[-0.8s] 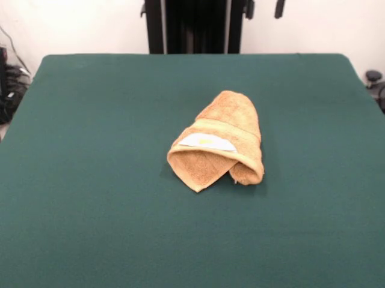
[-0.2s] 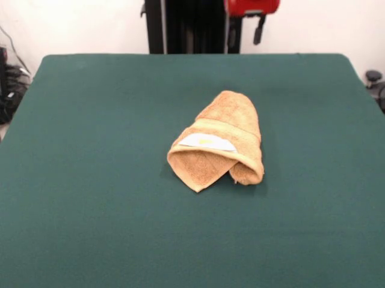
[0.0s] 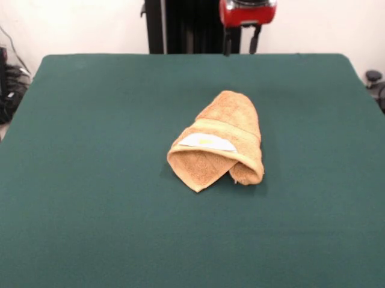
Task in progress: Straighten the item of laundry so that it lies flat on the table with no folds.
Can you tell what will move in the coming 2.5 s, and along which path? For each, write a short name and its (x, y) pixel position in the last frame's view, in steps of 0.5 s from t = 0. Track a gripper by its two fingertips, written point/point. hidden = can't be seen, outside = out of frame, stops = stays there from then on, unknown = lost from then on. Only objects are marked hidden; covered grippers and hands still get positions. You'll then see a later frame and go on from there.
gripper: (252, 53)/(233, 54) (252, 76)/(232, 78) (259, 82)/(237, 84) (247, 101)/(225, 104) (244, 124)/(224, 129) (243, 130)/(225, 136)

